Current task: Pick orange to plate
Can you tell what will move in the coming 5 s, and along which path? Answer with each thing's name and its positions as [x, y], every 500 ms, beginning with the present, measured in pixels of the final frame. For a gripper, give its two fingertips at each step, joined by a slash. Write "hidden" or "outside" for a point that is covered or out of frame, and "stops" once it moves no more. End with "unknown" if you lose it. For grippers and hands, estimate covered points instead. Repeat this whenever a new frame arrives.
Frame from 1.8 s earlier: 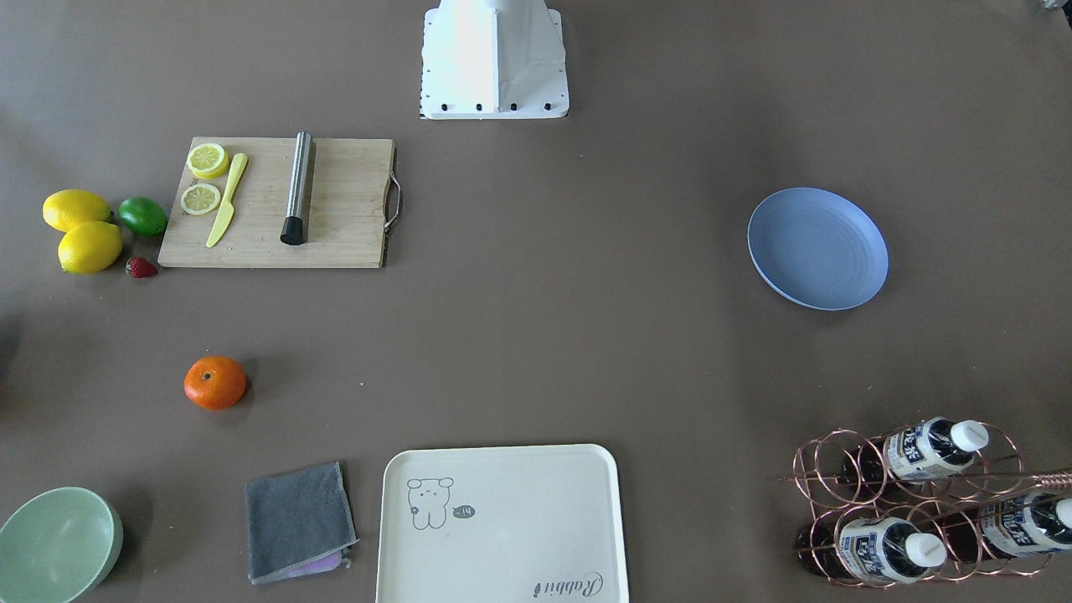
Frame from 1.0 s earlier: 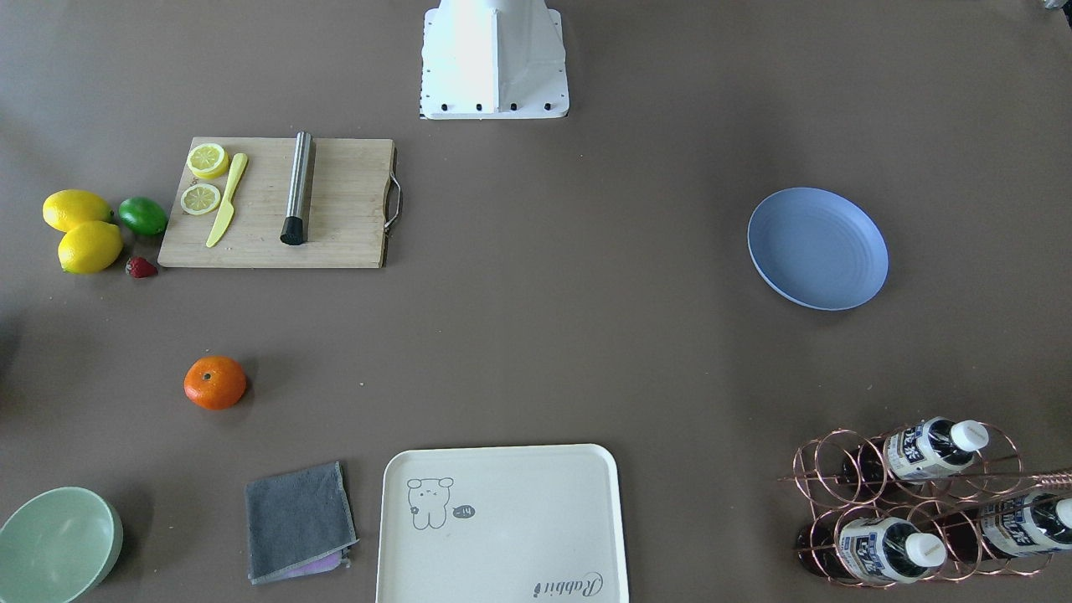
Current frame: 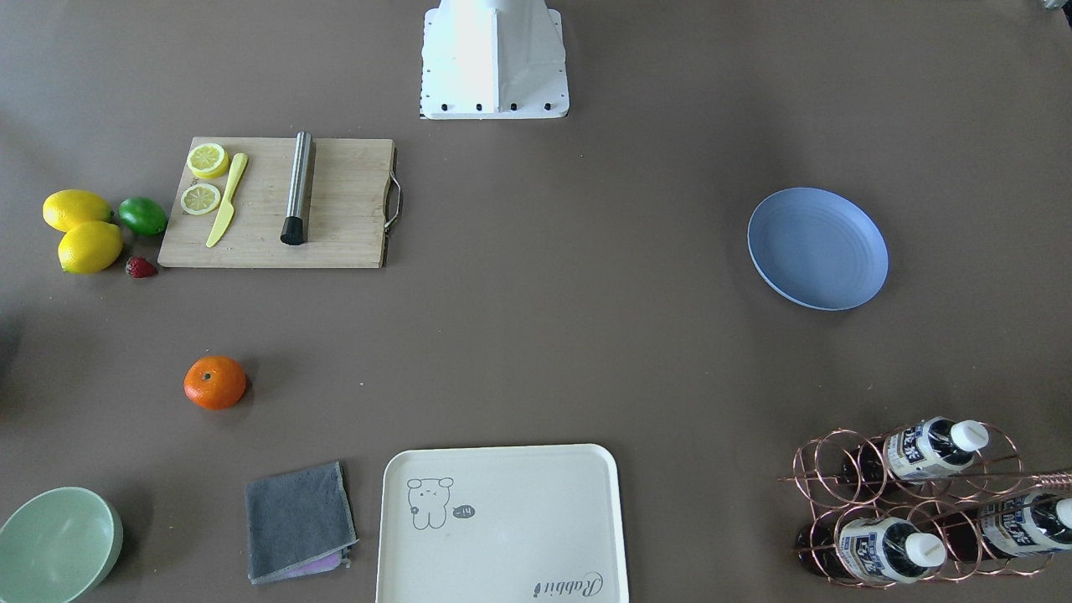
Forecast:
blue plate: [817, 250] [817, 250] [817, 250] [817, 250] [806, 246] [795, 243] [710, 264] [582, 300] [548, 300] [513, 300] [494, 300]
robot's left gripper: outside outside/[1068, 224] [975, 267]/[923, 254] [902, 276]/[857, 264] [877, 269]/[857, 263] [871, 251]/[870, 251] [804, 278]/[802, 277] [629, 304]/[627, 304] [566, 302]/[563, 302] [591, 303]/[556, 297] [776, 291]/[715, 280]

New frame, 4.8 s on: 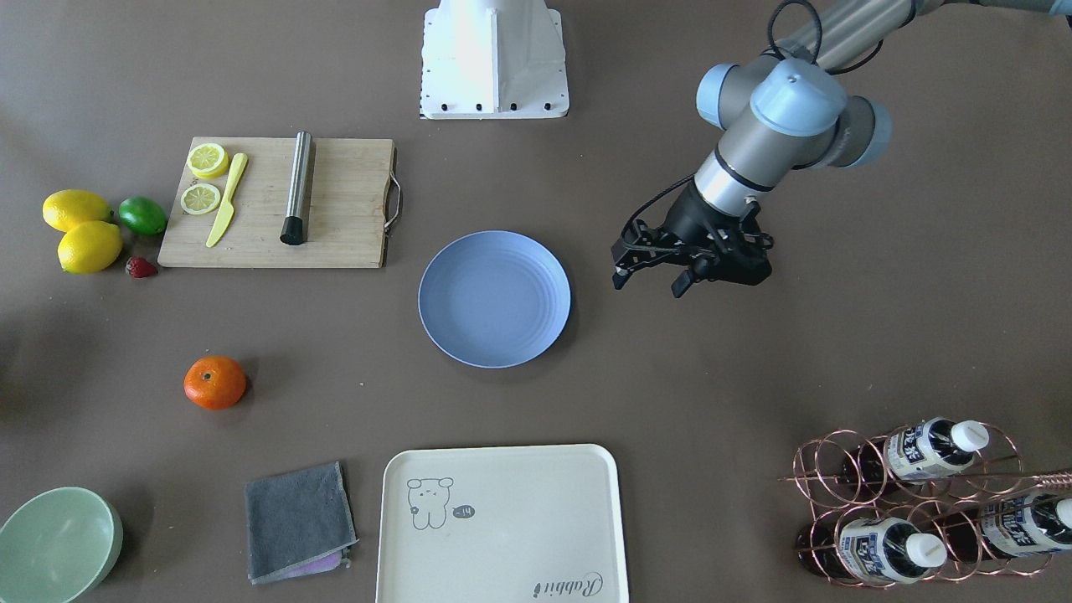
orange: [214, 382] [214, 382] [214, 382] [214, 382] [214, 382] [214, 382] [214, 382] [214, 382] [217, 382] [262, 367] [347, 338]
robot's left gripper: [676, 298]/[621, 289] [935, 283]/[867, 267] outside outside outside outside outside stops
robot's right gripper: outside outside outside [73, 315]/outside [190, 371]/[119, 376] [237, 377]/[171, 381] [251, 380]/[186, 384] [251, 383]/[186, 386] [254, 382]/[190, 386] [257, 386]/[205, 386] [330, 375]/[278, 370]

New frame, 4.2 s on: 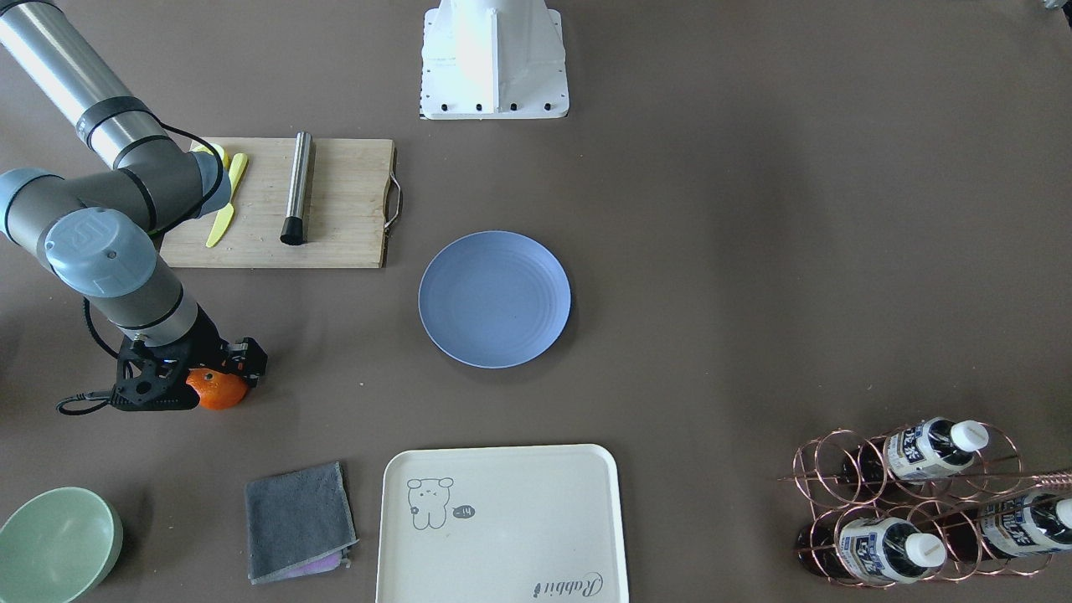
orange: [218, 382] [302, 353] [387, 325] [472, 297] [478, 298] [485, 299] stops
robot's right gripper: [255, 384]/[193, 386] [277, 383]/[224, 383] [396, 356]/[346, 346] [502, 305]/[455, 291] [517, 302]/[473, 288] [518, 306]/[470, 291] [484, 338]/[421, 325] [256, 391]/[176, 388] outside outside outside

